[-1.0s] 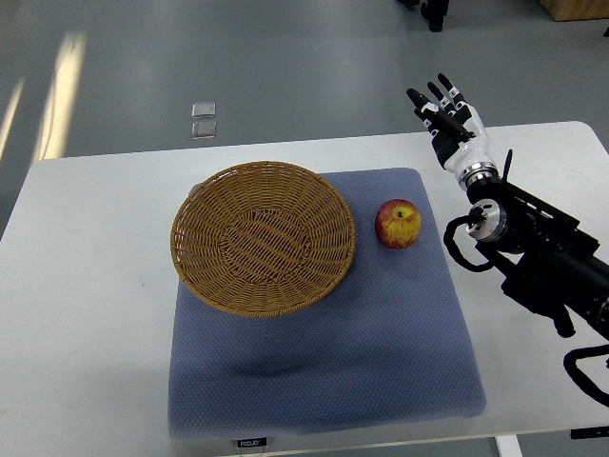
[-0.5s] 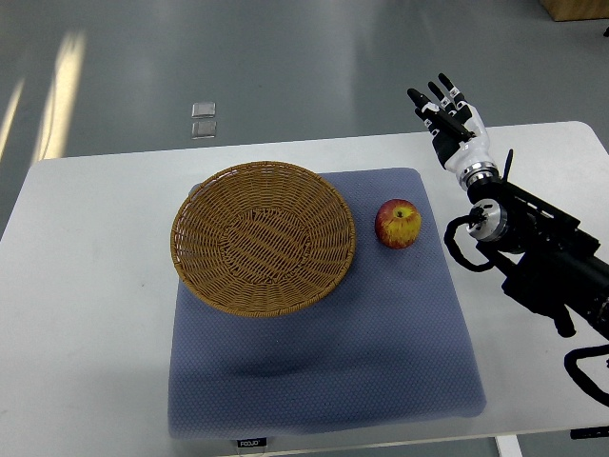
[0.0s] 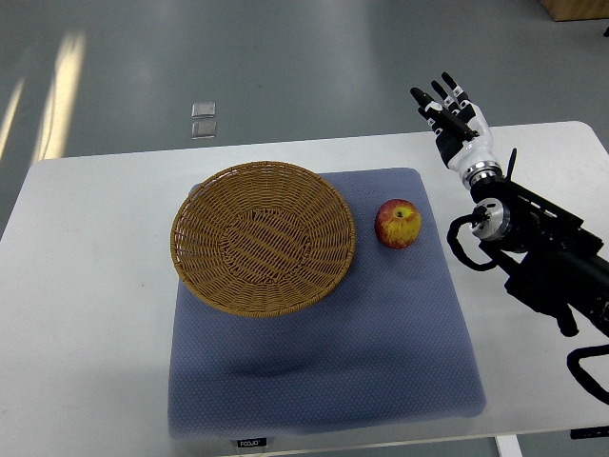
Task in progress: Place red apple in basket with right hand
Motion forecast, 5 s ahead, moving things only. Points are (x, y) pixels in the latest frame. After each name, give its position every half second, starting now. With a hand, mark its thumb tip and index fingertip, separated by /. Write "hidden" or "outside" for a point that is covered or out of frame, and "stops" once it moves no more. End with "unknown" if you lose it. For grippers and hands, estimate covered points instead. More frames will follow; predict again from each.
red apple: (398, 224) (398, 224) (398, 224) (398, 224) (398, 224) (398, 224) (396, 223) (397, 223) (396, 221) (395, 219) (394, 185)
white and black robot hand: (413, 90)/(444, 74) (413, 85)/(444, 68) (411, 119)/(422, 88) (408, 162)/(394, 116) (405, 205)/(366, 143) (415, 236)/(369, 184) (408, 239)/(364, 188) (405, 243)/(362, 191) (403, 241)/(366, 198) (402, 239)/(370, 204) (401, 205)/(369, 169)

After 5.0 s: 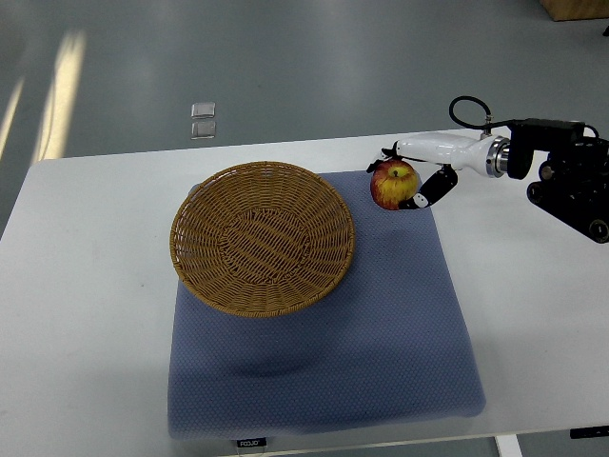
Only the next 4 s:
red apple: (394, 185) (346, 200) (299, 216) (277, 224) (281, 225) (286, 226) stops
white and black robot hand: (401, 205)/(369, 169) (354, 221)/(321, 185) (308, 237)/(273, 200) (291, 247)/(251, 205) (296, 235)/(251, 183) (313, 180)/(281, 113) (338, 101)/(343, 31) (372, 81)/(399, 37) (374, 99)/(402, 71)

